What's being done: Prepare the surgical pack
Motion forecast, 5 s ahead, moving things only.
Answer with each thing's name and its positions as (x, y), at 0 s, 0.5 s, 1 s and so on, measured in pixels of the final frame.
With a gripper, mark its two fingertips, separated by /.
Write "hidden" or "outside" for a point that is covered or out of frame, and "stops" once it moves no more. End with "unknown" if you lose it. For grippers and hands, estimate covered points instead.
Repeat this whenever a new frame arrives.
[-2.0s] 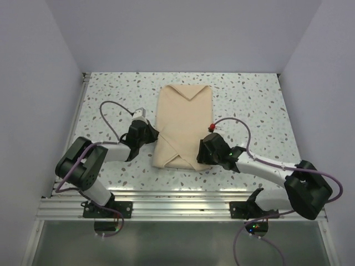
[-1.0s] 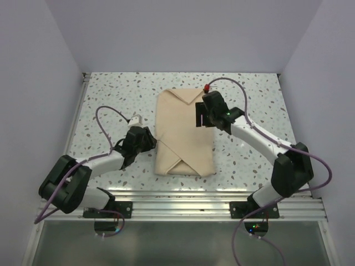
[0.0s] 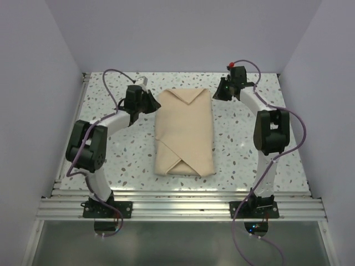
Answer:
robot's left gripper: (159, 106)/(160, 105) (163, 99)/(163, 99) (161, 99)/(161, 99) (159, 96)/(159, 96) (152, 95)/(157, 94) (148, 93)/(156, 91) (150, 96)/(158, 94) (153, 95)/(160, 93) (159, 93)/(164, 92) (161, 94)/(161, 94) (161, 90)/(161, 90)
robot's right gripper: (213, 97)/(214, 98) (207, 106)/(207, 106) (208, 104)/(208, 104) (211, 99)/(211, 99) (211, 94)/(212, 95) (214, 93)/(220, 96) (212, 93)/(218, 96) (210, 91)/(215, 94) (210, 91)/(213, 93) (211, 92)/(211, 93) (210, 89)/(210, 89)

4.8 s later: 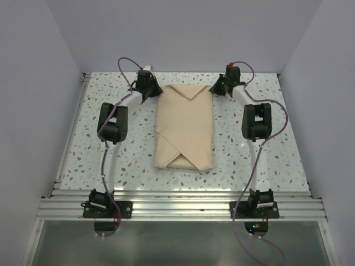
beige cloth-wrapped pack: (184, 127) (183, 122) (183, 118) (183, 117) (183, 121) (183, 129) (183, 139) (183, 143) (185, 142) (191, 136) (194, 135)
robot's left gripper: (162, 92)/(162, 92) (160, 87)/(160, 87) (158, 84)/(158, 84) (156, 83)/(156, 83) (157, 92)/(157, 92) (154, 106)/(154, 106) (153, 130)/(153, 130) (155, 150)/(155, 150) (157, 148)/(158, 148) (168, 124)/(169, 124) (167, 118)/(173, 117)
robot's right gripper: (210, 91)/(210, 91) (209, 85)/(209, 85) (209, 81)/(209, 81) (209, 80)/(209, 80) (213, 88)/(213, 88) (214, 102)/(214, 102) (214, 126)/(214, 126) (216, 142)/(216, 142) (215, 149)/(215, 149) (213, 155)/(213, 155) (209, 159)/(216, 161)

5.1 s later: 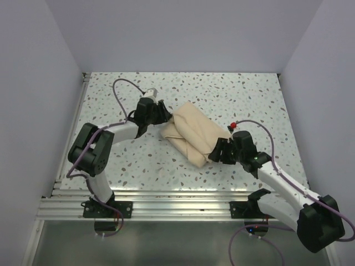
robot's left gripper: (162, 117)/(170, 115) (146, 118)/(156, 116) (149, 139)/(158, 138) (153, 150)/(162, 149) (157, 152)/(163, 151) (170, 159)/(171, 158) (179, 165)/(179, 165) (184, 163)/(184, 163) stops
robot's right gripper: (209, 156)/(218, 157) (207, 145)/(217, 144) (206, 151)/(219, 148) (184, 143)/(196, 137) (179, 140)/(189, 133) (183, 138)/(183, 138) (181, 138)/(181, 138) (177, 138)/(177, 138) (173, 143)/(173, 143) (171, 144)/(171, 144) (175, 140)/(175, 140)

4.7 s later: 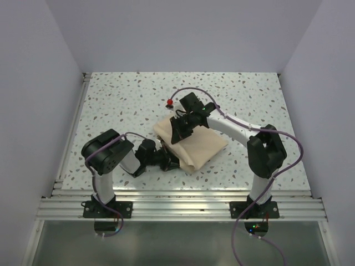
beige cloth-wrapped pack: (190, 138) (195, 132) (196, 130) (195, 131) (194, 132) (193, 132) (191, 132) (189, 133) stops
robot's left gripper: (185, 162)/(185, 162) (190, 155)/(190, 155) (192, 149)/(192, 149) (192, 149)/(192, 149) (191, 149)/(191, 149) stops
robot's right gripper: (173, 142)/(173, 142) (177, 138)/(177, 138) (179, 136)/(179, 136) (178, 136)/(178, 136) (176, 136)/(176, 136) (173, 137)/(173, 137) (169, 140)/(169, 140) (168, 143)/(168, 143) (171, 141)/(171, 141) stops

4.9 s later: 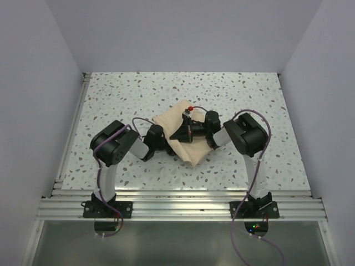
beige cloth-wrapped pack: (187, 132) (187, 133) (187, 133) (182, 135) (182, 135) (181, 136) (179, 138) (179, 138) (180, 137) stops
robot's left gripper: (189, 148)/(189, 148) (190, 147)/(190, 147) (189, 147)/(190, 146) (181, 152)/(184, 148) (170, 154)/(177, 149) (149, 146)/(161, 142) (130, 129)/(146, 124) (144, 121)/(158, 118) (153, 126)/(155, 126) (146, 133)/(152, 132) (141, 138)/(152, 136)
robot's right gripper: (170, 139)/(170, 139) (170, 141)/(170, 141) (170, 140)/(171, 141) (168, 141)/(170, 143) (171, 141)/(175, 144) (171, 142)/(176, 145) (178, 145)/(186, 145) (197, 145)/(209, 147) (204, 143)/(207, 144) (204, 125)/(213, 128) (204, 137)/(216, 139)

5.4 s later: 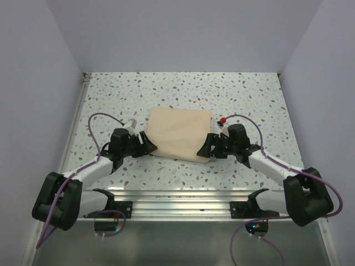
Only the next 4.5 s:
robot's left gripper: (147, 150)/(156, 147) (153, 150)/(161, 148) (151, 154)/(159, 152) (150, 153)/(159, 151) (149, 149)/(159, 147) (149, 108)/(161, 108) (170, 87)/(181, 94) (176, 107)/(181, 113) (166, 116)/(174, 120) (151, 115)/(164, 117)
robot's right gripper: (197, 153)/(208, 154) (190, 155)/(199, 156) (192, 155)/(202, 158) (194, 153)/(203, 156) (195, 155)/(206, 158) (205, 147)/(213, 149) (202, 144)/(212, 146) (203, 148)/(211, 149) (208, 138)/(213, 139) (207, 115)/(214, 117)

